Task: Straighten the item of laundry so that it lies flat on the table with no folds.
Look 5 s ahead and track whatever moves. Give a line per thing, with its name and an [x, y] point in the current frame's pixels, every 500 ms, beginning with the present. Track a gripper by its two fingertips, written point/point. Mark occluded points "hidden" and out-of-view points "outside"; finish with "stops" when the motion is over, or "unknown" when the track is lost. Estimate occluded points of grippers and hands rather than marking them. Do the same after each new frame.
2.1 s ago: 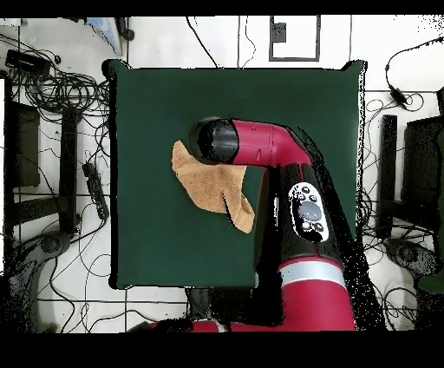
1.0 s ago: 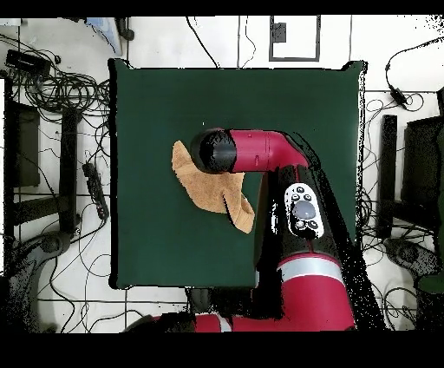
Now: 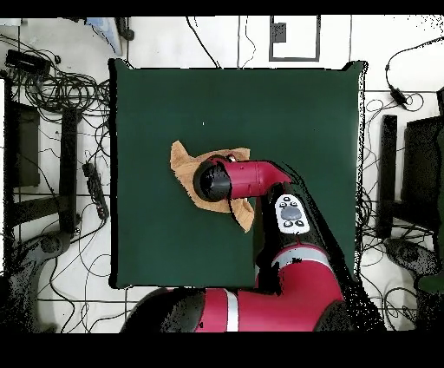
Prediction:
gripper: [217, 164]/[229, 161] [217, 162]/[229, 159] [219, 161]/[219, 161] [220, 161]/[220, 161] [220, 161]/[232, 158] [220, 161]/[233, 160] [221, 162]/[233, 166] [217, 176]/[229, 182] [212, 174]/[225, 180] [205, 165]/[217, 173] [193, 167]/[204, 175]

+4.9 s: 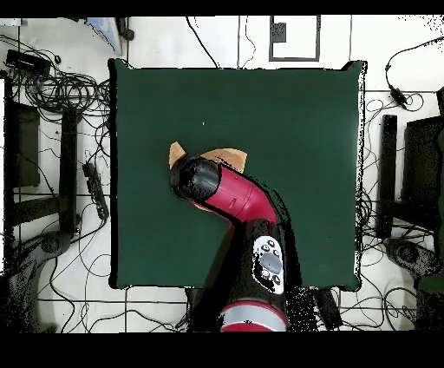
tan towel: [212, 183] [212, 183] [212, 183] [213, 183] [213, 183] [212, 182] [212, 181] [212, 181] [212, 181] [205, 182] [200, 183]
gripper: [192, 167]/[204, 175] [203, 155]/[213, 165] [214, 157]/[223, 167] [216, 158]/[224, 168] [217, 154]/[226, 163] [216, 150]/[225, 160] [221, 155]/[221, 155] [220, 154]/[220, 154] [220, 155]/[220, 155] [201, 162]/[201, 162] [195, 178]/[195, 178]

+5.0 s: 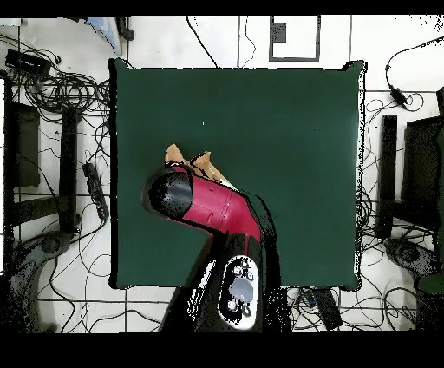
tan towel: [200, 183] [202, 185] [208, 190] [211, 192] [206, 194] [200, 200] [199, 204] [195, 207] [195, 212] [194, 216] [194, 217]
gripper: [193, 176]/[193, 176] [201, 181]/[201, 181] [222, 186]/[222, 186] [225, 188]/[225, 188] [214, 188]/[214, 188] [195, 201]/[195, 201] [179, 214]/[179, 215] [176, 228]/[176, 228] [182, 239]/[182, 239] [179, 241]/[189, 251] [179, 241]/[189, 251]

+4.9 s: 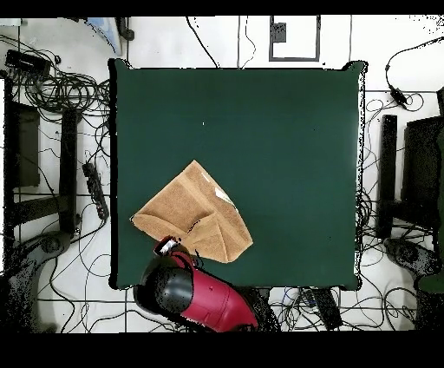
tan towel: [194, 217] [194, 217] [194, 217] [196, 216] [201, 213] [206, 212] stops
gripper: [179, 241]/[189, 252] [178, 239]/[187, 249] [175, 241]/[185, 250] [185, 246]/[194, 255] [202, 247]/[210, 257] [211, 246]/[220, 256] [208, 245]/[218, 254] [207, 228]/[217, 239] [222, 206]/[232, 217] [236, 191]/[246, 202] [240, 179]/[250, 190]

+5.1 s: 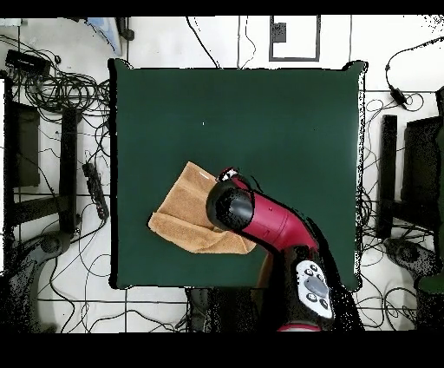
gripper: [237, 175]/[247, 185] [225, 179]/[234, 188] [216, 190]/[225, 200] [208, 200]/[218, 210] [209, 205]/[219, 215] [216, 213]/[225, 223] [229, 219]/[238, 229] [232, 225]/[240, 234] [231, 224]/[239, 233] [225, 226]/[233, 235] [222, 233]/[222, 233]

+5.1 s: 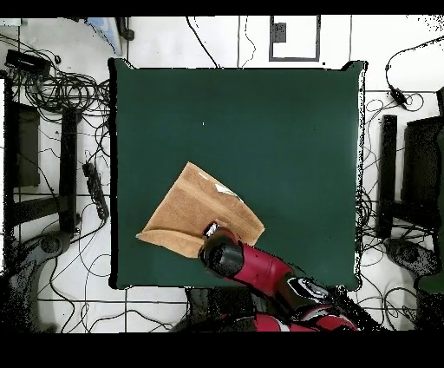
tan towel: [200, 217] [198, 218] [196, 221] [196, 223] [196, 224] [196, 225] [196, 226] [196, 227] [196, 228] [197, 230] [198, 232]
gripper: [220, 233]/[220, 233] [215, 235]/[215, 235] [210, 244]/[210, 244] [211, 257]/[211, 257] [214, 271]/[214, 271] [218, 280]/[218, 280] [215, 281]/[215, 281] [208, 283]/[208, 283] [203, 289]/[205, 291] [195, 293]/[205, 302] [195, 294]/[205, 303]

